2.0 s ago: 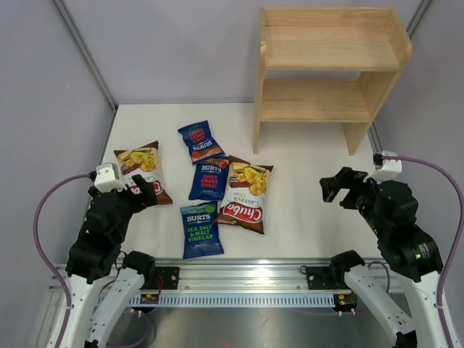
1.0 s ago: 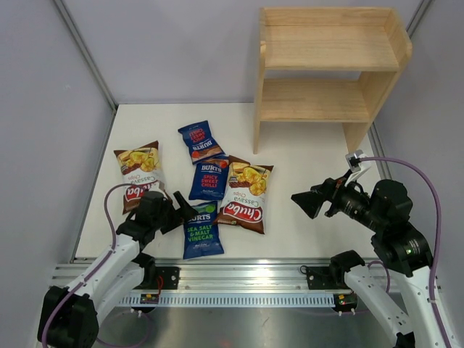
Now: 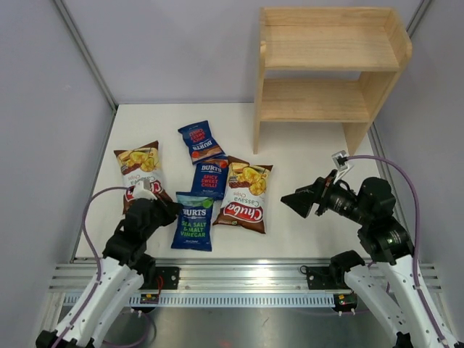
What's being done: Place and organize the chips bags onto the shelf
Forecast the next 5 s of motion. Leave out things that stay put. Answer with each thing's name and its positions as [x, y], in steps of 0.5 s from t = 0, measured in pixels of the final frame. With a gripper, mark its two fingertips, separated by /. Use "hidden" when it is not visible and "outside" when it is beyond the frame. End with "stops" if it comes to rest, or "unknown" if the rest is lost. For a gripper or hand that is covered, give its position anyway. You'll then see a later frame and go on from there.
blue Burts sea salt and malt vinegar bag: [194, 222] [181, 172] [211, 110] [254, 123] [253, 133] [245, 138] [252, 123] [275, 81] [290, 50] [293, 38] [292, 38]
robot's left gripper: [181, 204]/[181, 204] [172, 156]/[172, 156] [189, 95]/[189, 95] [232, 109]/[232, 109] [232, 120]/[232, 120] [221, 123]/[221, 123] [187, 115]/[200, 107] [166, 150]/[194, 151] [152, 184]/[181, 188] [158, 195]/[186, 200] [158, 195]/[185, 200]
robot's right gripper: [282, 197]/[295, 190] [261, 190]/[267, 188] [229, 191]/[232, 180] [222, 175]/[227, 158] [241, 173]/[246, 152] [244, 161]/[245, 156] [253, 152]/[255, 148] [277, 106]/[281, 107] [302, 62]/[305, 65] [295, 53]/[298, 57] [294, 50]/[297, 55]

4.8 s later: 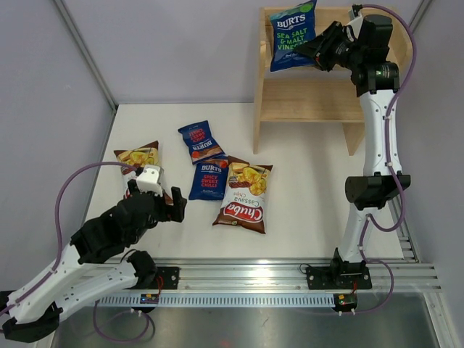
blue Burts spicy sweet chilli bag: [210, 178] [210, 178] [210, 178] [210, 178] [210, 178] [210, 178] [210, 178] [210, 178] [209, 178] [205, 177] [198, 175]
robot's left gripper: [158, 194]/[185, 199] [158, 196]/[185, 200] [159, 195]/[186, 200] [158, 195]/[185, 200] [159, 195]/[186, 200] [158, 195]/[185, 197] [170, 180]/[193, 174] [188, 177]/[208, 170] [193, 173]/[207, 168] [197, 175]/[197, 175] [191, 164]/[191, 164]
robot's right gripper: [295, 51]/[297, 55] [292, 43]/[298, 52] [303, 47]/[310, 52] [295, 46]/[299, 49] [291, 40]/[303, 50] [308, 37]/[330, 49] [317, 92]/[341, 98] [290, 172]/[297, 167] [294, 191]/[298, 179] [294, 192]/[298, 180] [290, 191]/[294, 183]

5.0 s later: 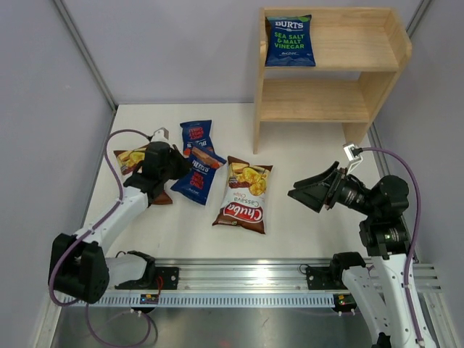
blue Burts spicy sweet chilli bag: [198, 175] [211, 152] [221, 140] [230, 138] [230, 141] [233, 144] [240, 165] [244, 191] [245, 191] [245, 186] [249, 153]
robot's left gripper: [191, 164]/[191, 164] [190, 145]/[190, 145] [202, 132]/[202, 132] [211, 136]/[211, 136] [208, 142]/[208, 142] [192, 135]/[186, 126] [184, 131]/[203, 146] [226, 182]/[227, 184] [222, 180]/[222, 180] [213, 181]/[213, 181] [177, 139]/[188, 142]
robot's right gripper: [290, 191]/[294, 183] [258, 190]/[264, 187] [224, 189]/[233, 177] [227, 173]/[235, 158] [233, 164]/[234, 161] [241, 163]/[242, 160] [254, 192]/[254, 188] [262, 211]/[262, 207] [266, 207]/[267, 203] [268, 194]/[268, 190] [264, 174]/[266, 171]

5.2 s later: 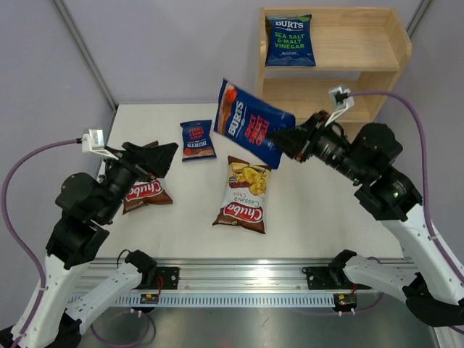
blue Burts spicy sweet chilli bag: [253, 124] [318, 54] [362, 27] [349, 35] [340, 37] [336, 38] stops
robot's left gripper: [157, 146]/[176, 143] [162, 185]/[186, 190] [157, 191]/[181, 199] [162, 194]/[185, 201] stops
robot's right gripper: [269, 133]/[272, 131] [381, 16]/[382, 20] [370, 31]/[369, 36] [356, 37]/[356, 42] [340, 44]/[341, 49] [335, 29]/[342, 51] [338, 35]/[353, 57] [343, 45]/[350, 56] [340, 45]/[345, 53] [339, 30]/[350, 54] [354, 35]/[370, 59]

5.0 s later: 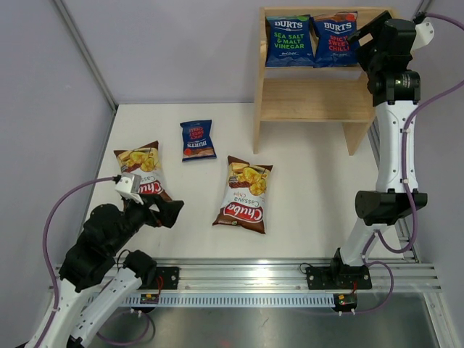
blue Burts spicy sweet chilli bag: [198, 140] [198, 140] [198, 140] [198, 140] [198, 140] [198, 140] [202, 143] [206, 162] [215, 188] [228, 219] [237, 232]
robot's left gripper: [159, 195]/[182, 201] [169, 181]/[194, 180] [163, 133]/[181, 123] [172, 132]/[187, 123] [181, 149]/[193, 141] [190, 148]/[190, 148] [199, 138]/[199, 138] [205, 164]/[205, 164] [206, 196]/[206, 196] [213, 223]/[213, 223] [219, 234]/[219, 234]
robot's right gripper: [354, 35]/[370, 59] [360, 47]/[384, 65] [306, 166]/[314, 159] [302, 210]/[309, 191] [301, 207]/[308, 189] [302, 207]/[309, 188] [304, 203]/[317, 186] [300, 192]/[314, 182] [282, 180]/[282, 173] [263, 193]/[263, 181] [261, 210]/[256, 194]

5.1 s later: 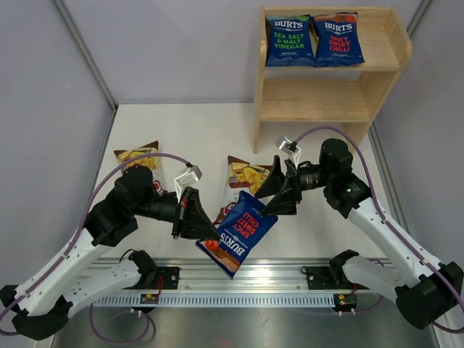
blue Burts spicy sweet chilli bag: [238, 234] [240, 236] [244, 220] [273, 146] [332, 61] [378, 26] [390, 23] [382, 33] [380, 38] stops
robot's left gripper: [220, 236]/[220, 236] [223, 240]/[223, 240] [212, 211]/[217, 223] [154, 187]/[183, 191] [152, 196]/[180, 200] stops
robot's right gripper: [261, 213]/[255, 197] [259, 231]/[253, 223] [254, 217]/[253, 216] [280, 149]/[281, 149] [345, 64]/[346, 66] [392, 28]/[392, 30] [398, 27]/[398, 29] [384, 40]/[384, 43] [382, 49]/[381, 52] [381, 41]/[376, 58] [385, 49]/[384, 56]

